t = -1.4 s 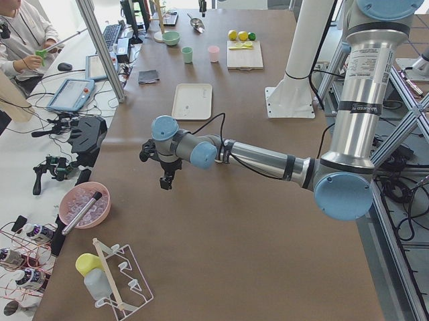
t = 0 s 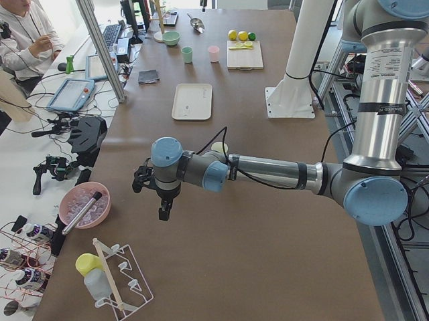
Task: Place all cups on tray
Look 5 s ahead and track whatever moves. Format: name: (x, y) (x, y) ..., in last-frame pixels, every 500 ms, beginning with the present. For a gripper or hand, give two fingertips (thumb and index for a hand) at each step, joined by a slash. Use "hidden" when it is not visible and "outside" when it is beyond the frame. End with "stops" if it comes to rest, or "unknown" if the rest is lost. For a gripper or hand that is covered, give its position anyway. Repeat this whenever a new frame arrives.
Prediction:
pink cup: (214, 54) (214, 54) (214, 54) (214, 54) (214, 54) (214, 54) (211, 57) (206, 61) (202, 65) (200, 72) (200, 77)
left gripper: (163, 220)/(166, 215) (165, 215)/(168, 211) (167, 210)/(170, 206) (168, 206)/(171, 202) (168, 204)/(170, 200) (167, 202)/(170, 199) (177, 193)/(179, 189) (191, 180)/(193, 176) (206, 167)/(207, 163) (217, 164)/(217, 160) (217, 160)/(217, 156)
right gripper: (203, 12)/(204, 11) (204, 20)/(204, 19) (205, 29)/(205, 26) (206, 37)/(206, 34) (209, 42)/(209, 40) (212, 48)/(212, 46) (210, 53)/(210, 50) (206, 57)/(206, 54) (202, 61)/(202, 58) (200, 67)/(200, 64) (200, 72)/(201, 70)
hand on the left: (49, 39)/(52, 43) (34, 30)/(37, 30) (20, 20)/(21, 17) (8, 12)/(9, 7) (5, 14)/(6, 9) (3, 16)/(2, 11) outside outside outside outside outside
hand on the right: (54, 54)/(57, 57) (50, 55)/(53, 58) (46, 55)/(49, 59) (43, 55)/(46, 59) (41, 55)/(45, 59) (39, 55)/(44, 58) (38, 54)/(42, 57) (36, 53)/(40, 56) (34, 51)/(38, 55) stops

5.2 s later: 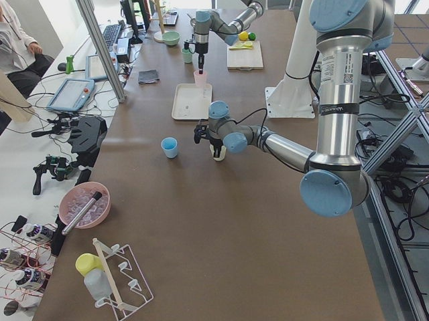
green cup: (187, 55) (187, 55) (187, 55) (187, 55) (187, 55) (186, 55) (183, 57) (181, 61) (183, 69) (184, 77) (185, 83)
pale yellow cup: (219, 151) (211, 137) (203, 122) (196, 108) (195, 106) (195, 106) hidden hidden hidden hidden hidden
left gripper: (217, 158)/(217, 154) (209, 142)/(209, 139) (201, 127)/(201, 124) (193, 112)/(193, 109) (191, 112)/(191, 109) (187, 117)/(187, 113) (177, 132)/(175, 129) (169, 144)/(165, 142) (168, 149)/(164, 146) (167, 153)/(162, 151) (166, 148)/(162, 146)
right gripper: (200, 74)/(201, 72) (196, 66)/(197, 63) (192, 57)/(192, 55) (187, 49)/(187, 46) (186, 50)/(187, 48) (186, 52)/(186, 50) (184, 54)/(183, 52) (183, 57)/(181, 55) (184, 65)/(182, 63) (185, 73)/(183, 71) (183, 74)/(181, 72)

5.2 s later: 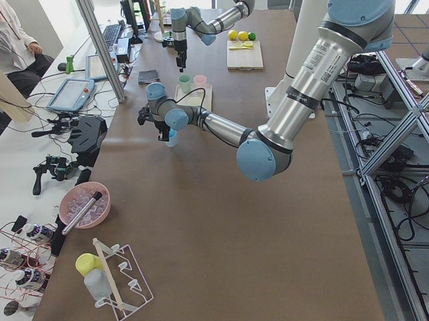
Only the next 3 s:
blue cup: (170, 137) (173, 124) (177, 111) (178, 108) hidden (178, 108) (178, 108)
left gripper: (166, 141)/(162, 140) (170, 126)/(166, 125) (174, 112)/(171, 110) (170, 119)/(166, 116) (165, 143)/(160, 140) (171, 181)/(165, 179) (176, 187)/(170, 184)
right gripper: (182, 72)/(180, 69) (181, 62)/(180, 59) (180, 53)/(180, 50) (180, 42)/(179, 39) (184, 27)/(183, 26) (194, 20)/(193, 18) (196, 19)/(195, 17)

